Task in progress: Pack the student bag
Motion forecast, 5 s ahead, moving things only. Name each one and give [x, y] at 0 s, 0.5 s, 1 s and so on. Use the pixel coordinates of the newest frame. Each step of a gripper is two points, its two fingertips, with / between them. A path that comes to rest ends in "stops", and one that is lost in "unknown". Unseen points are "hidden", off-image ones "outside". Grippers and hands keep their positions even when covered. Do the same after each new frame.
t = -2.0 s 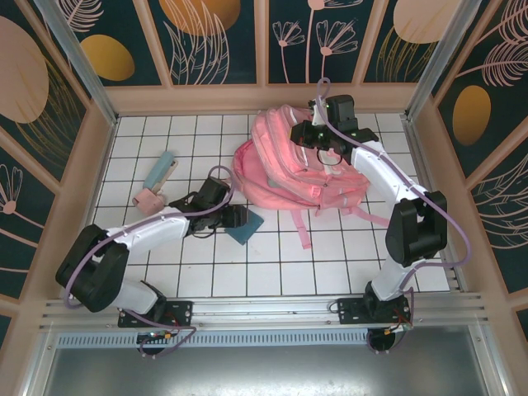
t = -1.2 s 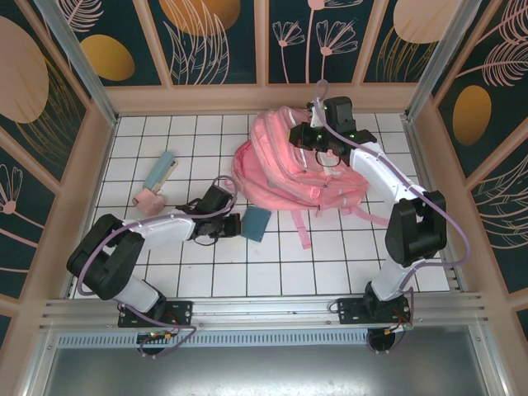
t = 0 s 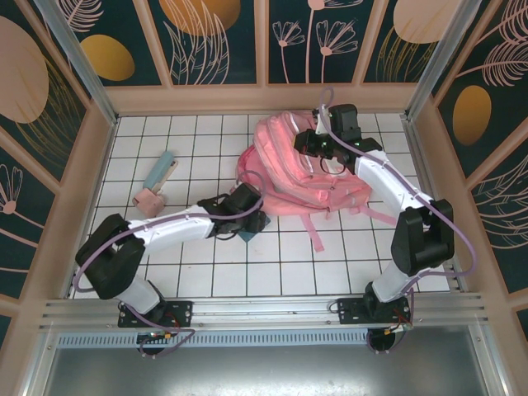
dark blue wallet: [252, 224] hidden hidden hidden hidden hidden [261, 168] [259, 168] stops
robot's left gripper: [247, 218]/[260, 220] [247, 226]/[263, 234] [254, 226]/[255, 227] [244, 207]/[244, 207] [268, 168]/[268, 168] [261, 161]/[262, 161] [262, 160]/[273, 159] [241, 154]/[261, 152] [173, 159]/[200, 149] [141, 170]/[167, 159] [143, 177]/[168, 169]
robot's right gripper: [295, 142]/[295, 142] [295, 143]/[295, 143] [295, 143]/[296, 143] [302, 134]/[302, 134] [306, 131]/[306, 131] [306, 131]/[306, 131] [306, 131]/[306, 131] [302, 133]/[302, 133] [290, 141]/[290, 141] stops

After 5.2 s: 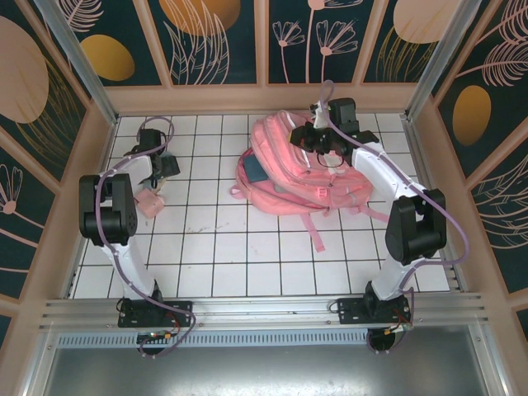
light blue stapler: [160, 172] [163, 175] [168, 174] [206, 171] [243, 168] [259, 167] [269, 169] [267, 170] [267, 172] [267, 173] [263, 167]
robot's left gripper: [144, 176]/[169, 169] [154, 171]/[170, 167] [162, 171]/[171, 168] [184, 168]/[191, 164] [240, 166]/[247, 163] [254, 162]/[261, 159] [270, 167]/[278, 164] [259, 166]/[267, 165] [268, 167]/[276, 165] [269, 170]/[277, 168] [258, 165]/[266, 163]
robot's right gripper: [289, 139]/[289, 139] [288, 139]/[288, 139] [287, 140]/[288, 140] [294, 133]/[294, 133] [301, 129]/[301, 129] [302, 128]/[302, 129] [302, 129]/[302, 129] stops

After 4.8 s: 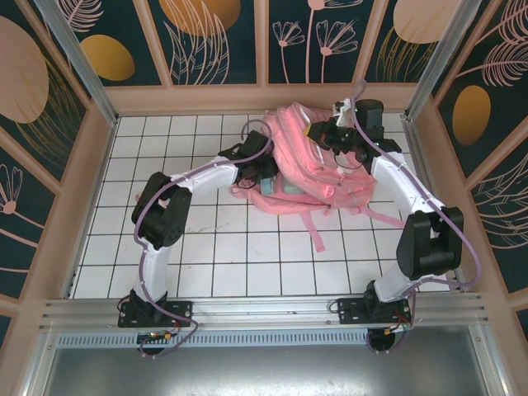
light blue stapler: [266, 174] [261, 163] [264, 164] [269, 172] [273, 173] stops
robot's left gripper: [263, 171]/[271, 169] [254, 155]/[262, 153] [266, 157]/[274, 155] [268, 170]/[276, 168] [264, 169]/[283, 165] [227, 164]/[248, 156] [162, 192]/[184, 180] [133, 203]/[155, 190] stops
robot's right gripper: [305, 132]/[305, 132] [306, 131]/[306, 131] [306, 132]/[306, 132] [306, 132]/[306, 132] [306, 132]/[306, 132] [305, 132]/[305, 132] [298, 137]/[298, 137] [296, 139]/[296, 139] stops

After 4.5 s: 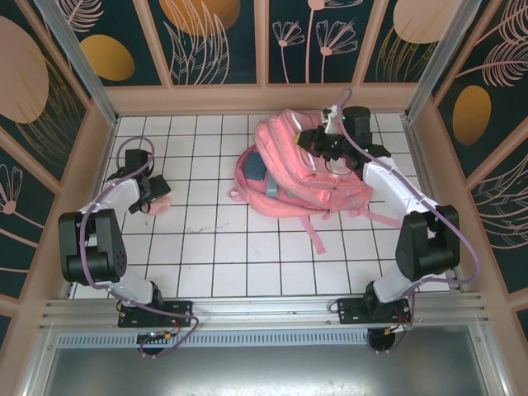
pink pencil sharpener: [157, 201] [159, 200] [161, 199] [185, 193] [242, 159] hidden hidden hidden hidden hidden hidden
robot's left gripper: [138, 204]/[160, 191] [137, 204]/[159, 192] [143, 206]/[158, 197] [173, 194]/[187, 185] [229, 157]/[244, 152] [269, 147]/[283, 143] [279, 137]/[293, 133] [272, 141]/[292, 136] [248, 147]/[267, 143] [225, 161]/[240, 158] [237, 158]/[238, 158]
robot's right gripper: [295, 140]/[295, 140] [294, 140]/[294, 140] [294, 140]/[294, 140] [302, 131]/[302, 131] [305, 126]/[305, 126] [307, 124]/[307, 124] [308, 122]/[308, 122] [307, 123]/[308, 123] [308, 123]/[308, 123] [301, 132]/[301, 132] [281, 159]/[289, 163]

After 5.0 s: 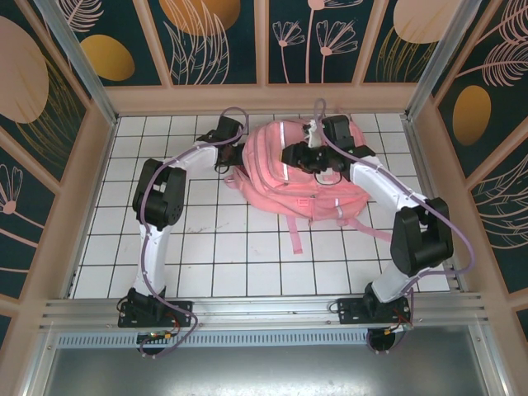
pink backpack: [302, 169] [282, 171] [261, 173] [259, 172] [264, 170] [265, 169] [266, 169] [276, 169] [293, 171] stops
robot's left gripper: [237, 158]/[238, 158] [214, 169]/[215, 168] [196, 191]/[197, 190] [227, 214]/[233, 212] [212, 201]/[232, 194] [191, 158]/[214, 150] [212, 153]/[221, 150] [231, 171]/[232, 171] [247, 188]/[259, 182] [218, 189]/[232, 182] [236, 191]/[237, 190]
robot's right gripper: [280, 158]/[287, 162] [298, 187]/[307, 191] [296, 203]/[302, 207] [304, 161]/[309, 163] [311, 156]/[318, 160] [257, 192]/[263, 193] [262, 205]/[268, 205] [319, 181]/[325, 184] [344, 164]/[352, 168] [308, 170]/[318, 173] [268, 205]/[277, 207]

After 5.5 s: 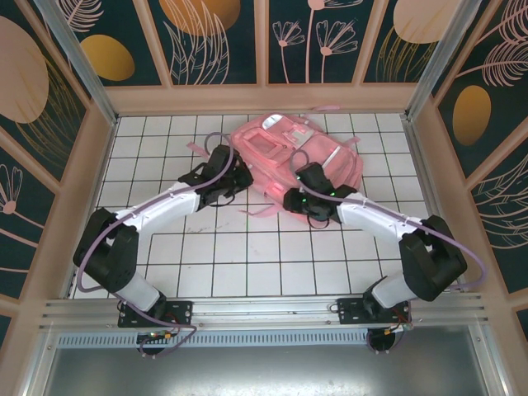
pink backpack: [298, 165] [302, 161] [302, 159] [302, 159] [302, 157] [301, 156] [298, 156] [295, 154] stops
robot's left gripper: [248, 178]/[248, 177] [258, 185]/[259, 184] [259, 182]/[260, 182] [259, 182]/[260, 182] [259, 181]/[259, 181] [258, 181]/[259, 180] [243, 177]/[244, 177] [243, 176]/[243, 176] [246, 174]/[247, 173] stops
robot's right gripper: [288, 202]/[296, 203] [295, 195]/[304, 196] [275, 206]/[281, 206] [274, 205]/[280, 205] [270, 202]/[276, 202] [275, 200]/[275, 200] [295, 205]/[296, 205] [280, 202]/[285, 203] [261, 193]/[267, 195] [257, 188]/[262, 190] [255, 193]/[260, 196]

